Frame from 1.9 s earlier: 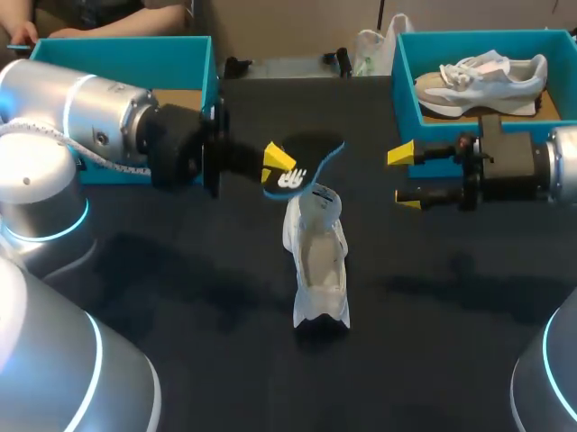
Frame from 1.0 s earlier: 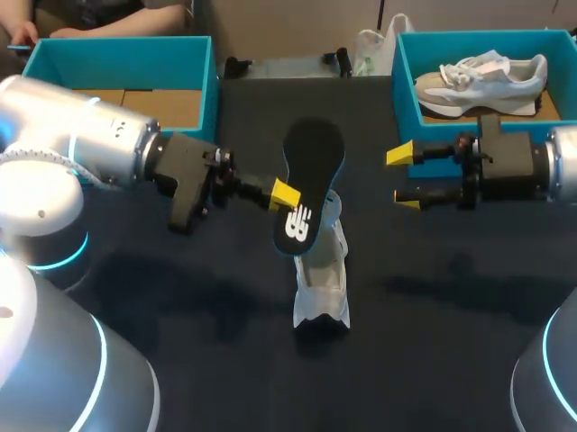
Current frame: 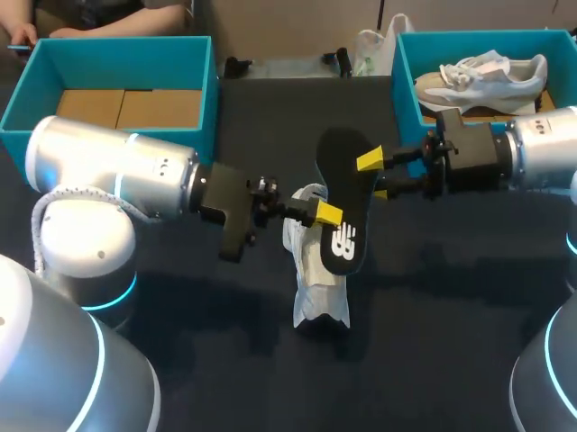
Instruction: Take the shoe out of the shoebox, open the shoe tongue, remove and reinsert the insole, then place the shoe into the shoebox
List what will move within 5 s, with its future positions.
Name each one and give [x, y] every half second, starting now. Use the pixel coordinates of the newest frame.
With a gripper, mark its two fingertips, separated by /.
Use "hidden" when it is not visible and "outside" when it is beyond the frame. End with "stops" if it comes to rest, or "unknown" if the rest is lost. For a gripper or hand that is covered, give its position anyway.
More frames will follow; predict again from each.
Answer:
black insole with white logo: [346, 197] [353, 192] [360, 193] [362, 200] [363, 206] [360, 206] [357, 207] [354, 208] [352, 212] [350, 216] [350, 216]
robot's left gripper: [340, 219]/[340, 220] [351, 220]/[351, 221] [346, 214]/[340, 222] [312, 204]/[297, 227] [288, 171]/[270, 201] [289, 163]/[267, 194] [307, 129]/[271, 164] [336, 125]/[288, 155] [357, 115]/[302, 136] [376, 114]/[315, 124] [396, 120]/[335, 123]
robot's right gripper: [357, 168]/[361, 188] [355, 177]/[355, 179] [362, 179]/[362, 181] [368, 185]/[368, 187] [365, 193]/[365, 194] [361, 193]/[361, 194] [358, 196]/[358, 197] [355, 196]/[355, 198] [353, 200]/[354, 201] stops

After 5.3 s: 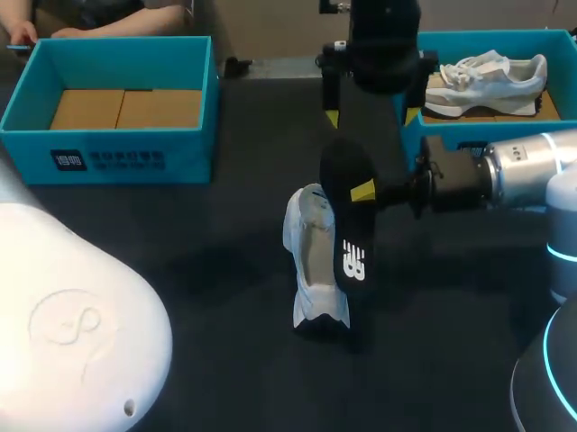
black insole with white logo: [351, 214] [352, 212] [353, 211] [355, 209] [356, 208] [355, 207] [354, 207] [354, 208] [354, 209] [346, 213] [334, 217]
robot's left gripper: [400, 121]/[340, 123] [404, 120]/[344, 124] [408, 109]/[346, 118] [388, 106]/[329, 127] [364, 123]/[311, 147] [339, 129]/[297, 159] [315, 138]/[290, 173] [301, 149]/[293, 185] [299, 150]/[293, 187] [306, 158]/[302, 194] [326, 165]/[324, 194]
robot's right gripper: [352, 199]/[352, 200] [353, 197]/[353, 199] [354, 196]/[355, 197] [357, 193]/[357, 195] [359, 194]/[359, 195] [359, 192]/[360, 193] [357, 193]/[357, 194] [357, 192]/[357, 193] [357, 191]/[357, 193] [349, 195]/[349, 196] [336, 201]/[336, 203]

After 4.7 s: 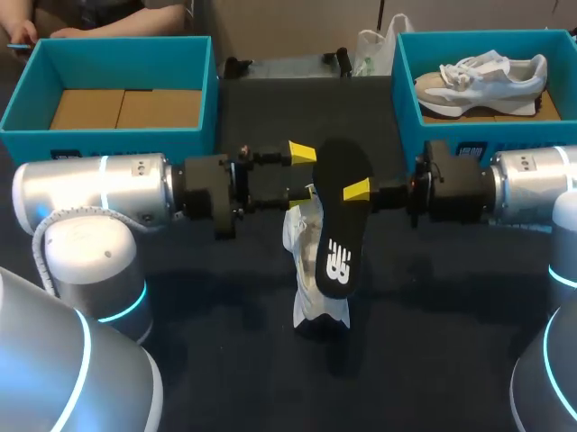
black insole with white logo: [343, 214] [329, 219] [327, 219] [327, 222] [317, 229] [305, 237] [293, 245] [293, 245] [293, 245] [292, 245] [288, 244]
robot's left gripper: [314, 157]/[311, 193] [331, 169]/[329, 193] [338, 180]/[337, 192] [337, 186]/[337, 189] [331, 196]/[331, 198] [317, 214]/[317, 217] [309, 213]/[310, 217] [309, 214]/[310, 217] [309, 214]/[309, 217] [309, 214]/[309, 217] [308, 218]/[308, 221]
robot's right gripper: [344, 198]/[345, 199] [331, 202]/[332, 204] [329, 201]/[329, 203] [329, 202]/[329, 204] [346, 190]/[350, 215] [371, 201]/[375, 215] [372, 212]/[369, 212] [371, 211]/[368, 211] [373, 216]/[370, 206] [377, 220]/[370, 195] [373, 225]/[369, 187]

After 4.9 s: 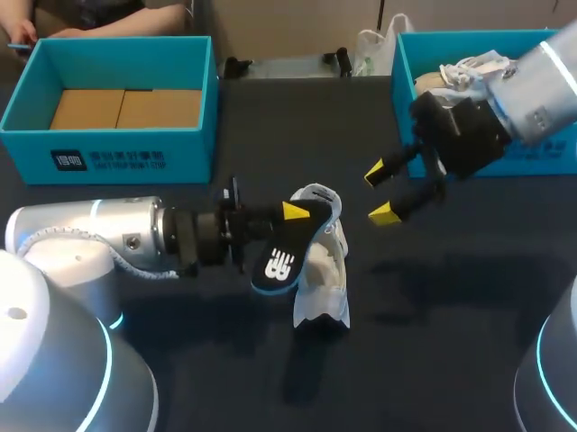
black insole with white logo: [290, 245] [280, 242] [280, 244] [283, 248] [287, 252] [295, 258] [298, 259] [306, 262] [314, 264] [318, 266] [319, 267]
robot's left gripper: [309, 217]/[309, 220] [299, 222]/[299, 225] [298, 225]/[298, 228] [301, 240]/[301, 244] [305, 249]/[305, 253] [309, 255]/[309, 258] [312, 257]/[312, 260] [319, 263]/[319, 267] [321, 264]/[321, 267] [329, 263]/[329, 267] [329, 268]/[329, 271]
robot's right gripper: [373, 220]/[369, 186] [377, 234]/[376, 191] [383, 238]/[381, 191] [381, 247]/[378, 198] [380, 262]/[375, 212] [368, 278]/[362, 229] [354, 283]/[350, 236] stops

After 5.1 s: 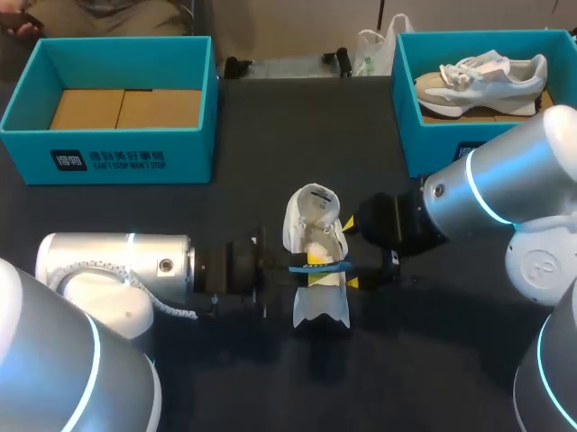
black insole with white logo: [319, 267] [319, 266] [319, 266] [319, 265] [324, 269] [328, 271] [326, 269] [325, 266] [324, 262] [323, 259] [325, 255]
robot's left gripper: [329, 269]/[329, 272] [328, 267]/[328, 270] [325, 266]/[325, 269] [322, 266]/[322, 269] [324, 252]/[325, 272] [324, 258]/[324, 271] [321, 270]/[321, 273] [319, 265]/[319, 268] [322, 256]/[321, 275] [319, 270]/[318, 273] [320, 261]/[320, 267]

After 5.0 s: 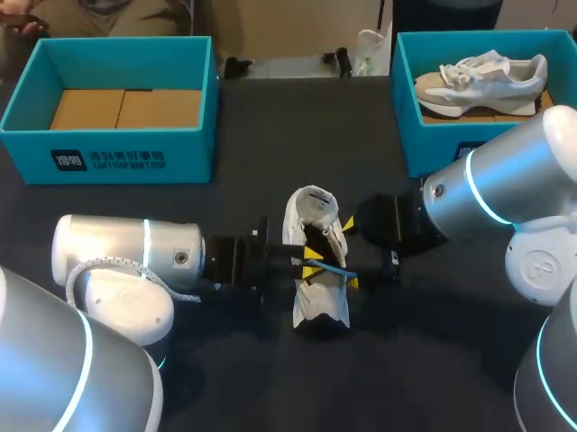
robot's left gripper: [320, 261]/[320, 267] [323, 266]/[322, 274] [321, 272]/[320, 274] [324, 262]/[322, 272] [323, 276]/[322, 279] [319, 267]/[319, 269] [323, 259]/[321, 279] [322, 277]/[321, 279] [321, 275]/[321, 278] [319, 266]/[317, 281] [314, 251]/[310, 272]

